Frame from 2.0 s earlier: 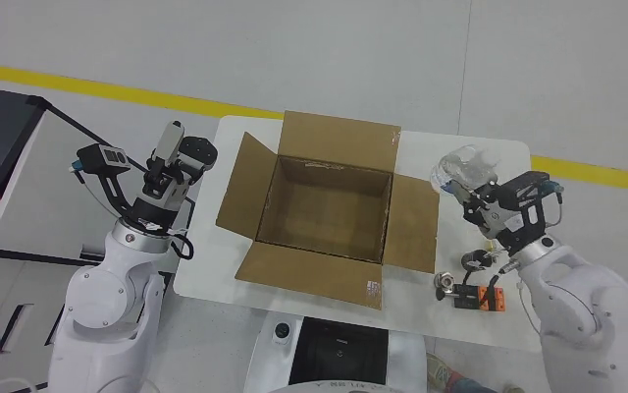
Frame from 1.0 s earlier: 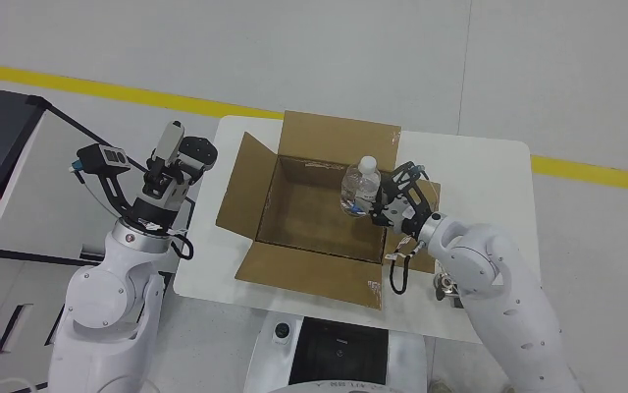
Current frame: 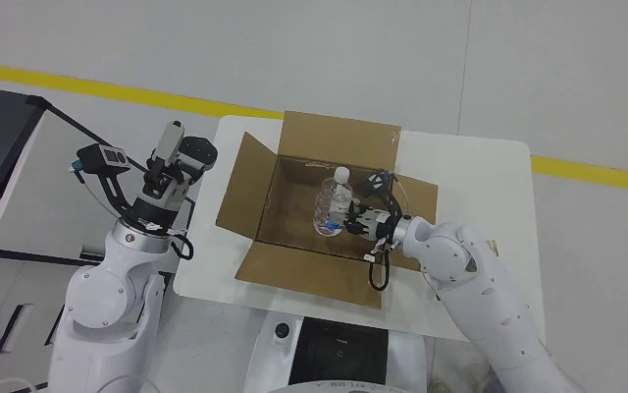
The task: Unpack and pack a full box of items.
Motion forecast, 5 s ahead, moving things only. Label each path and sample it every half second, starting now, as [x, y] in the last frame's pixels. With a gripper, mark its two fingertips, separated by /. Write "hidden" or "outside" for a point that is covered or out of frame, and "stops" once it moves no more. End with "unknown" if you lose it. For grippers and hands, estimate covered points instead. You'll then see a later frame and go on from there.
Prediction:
clear plastic water bottle: [333, 203] [322, 202] [315, 204] [309, 207] [304, 209] stops
robot's right gripper: [328, 215]/[339, 208] [320, 210]/[329, 207] [293, 216]/[304, 215] [288, 211]/[309, 208] [311, 189]/[342, 182] [377, 179]/[413, 169] [377, 179]/[413, 169] [397, 173]/[443, 153] [484, 186]/[536, 191] [498, 196]/[544, 209] [520, 271]/[578, 292]

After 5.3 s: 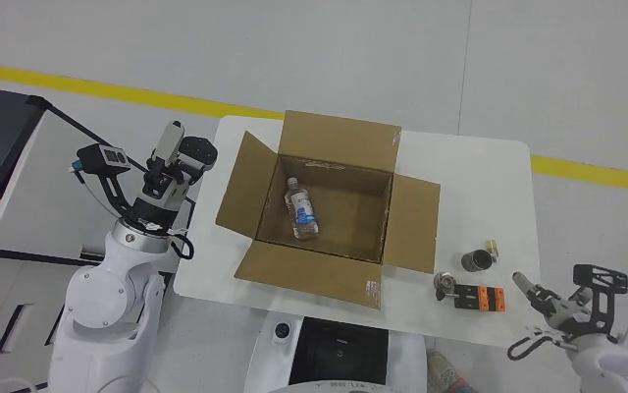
robot's right gripper: [512, 274]/[571, 289] [509, 285]/[536, 289] [494, 298]/[525, 303] [495, 293]/[529, 299] [487, 291]/[544, 300] [508, 302]/[537, 305] [503, 305]/[527, 307] [498, 298]/[521, 300] [490, 301]/[512, 303] [488, 299]/[502, 300] [497, 296]/[502, 296]

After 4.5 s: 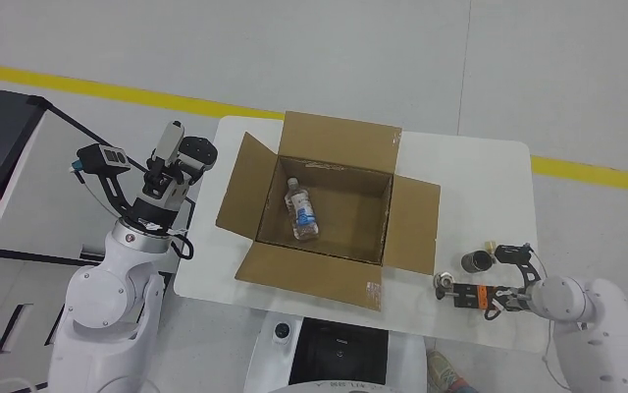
black and orange vise: [474, 297] [481, 294] [513, 271] [434, 238] [392, 231] [387, 232] [379, 221] [357, 206] [347, 216] [343, 219] [343, 214]
robot's right gripper: [488, 299]/[503, 300] [497, 296]/[501, 296] [540, 281]/[545, 282] [451, 230]/[455, 229] [398, 228]/[401, 227] [398, 228]/[401, 227] [392, 225]/[396, 224] [369, 198]/[373, 196] [354, 210]/[357, 208] [354, 217]/[365, 208] [349, 206]/[367, 192]

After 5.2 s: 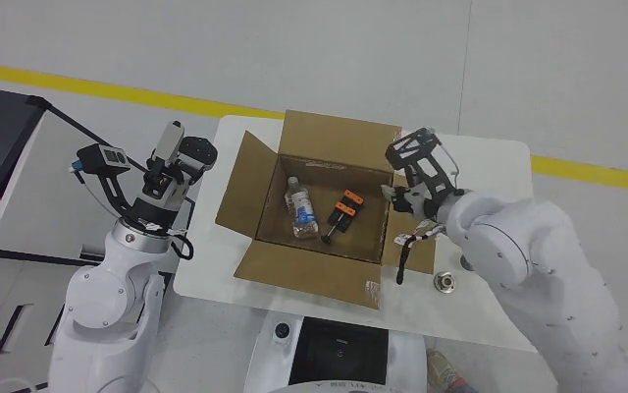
robot's right gripper: [379, 190]/[405, 176] [518, 203]/[552, 204] [518, 256]/[551, 259] [469, 298]/[499, 301] [446, 288]/[475, 290] [442, 282]/[477, 282] [449, 281]/[468, 280] [440, 286]/[465, 281] [442, 283]/[465, 278] [436, 284]/[458, 279] [437, 285]/[454, 281]

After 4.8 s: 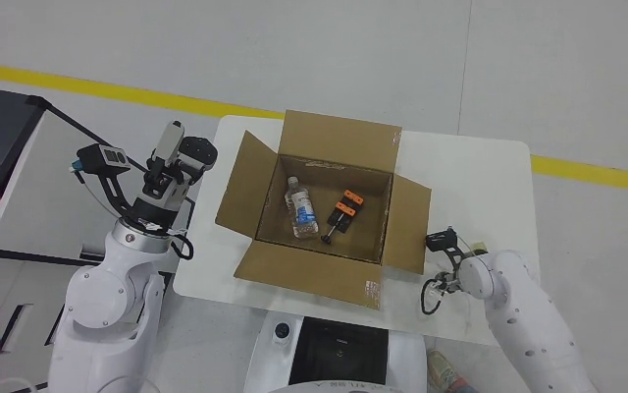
round silver metal flange: [444, 282] [444, 281] [449, 279] [469, 279] [473, 260] [432, 248] [392, 235] [368, 228] [354, 225] [350, 228] [349, 233]
robot's right gripper: [435, 285]/[457, 280] [439, 284]/[452, 281] [445, 280]/[457, 278] [465, 281]/[477, 279] [469, 259]/[482, 257] [412, 219]/[424, 213] [370, 230]/[381, 223] [371, 230]/[381, 223] [356, 226]/[366, 219] [337, 233]/[346, 226] [345, 249]/[353, 242]

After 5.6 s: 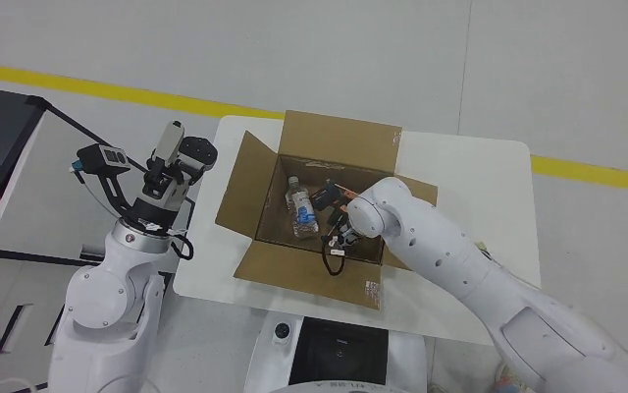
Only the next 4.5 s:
robot's right gripper: [338, 241]/[351, 231] [362, 186]/[386, 174] [464, 184]/[497, 183] [449, 190]/[505, 190] [517, 203]/[590, 214] [525, 262]/[601, 272] [518, 273]/[591, 281] [504, 285]/[576, 291] [483, 276]/[547, 281] [483, 276]/[547, 281]

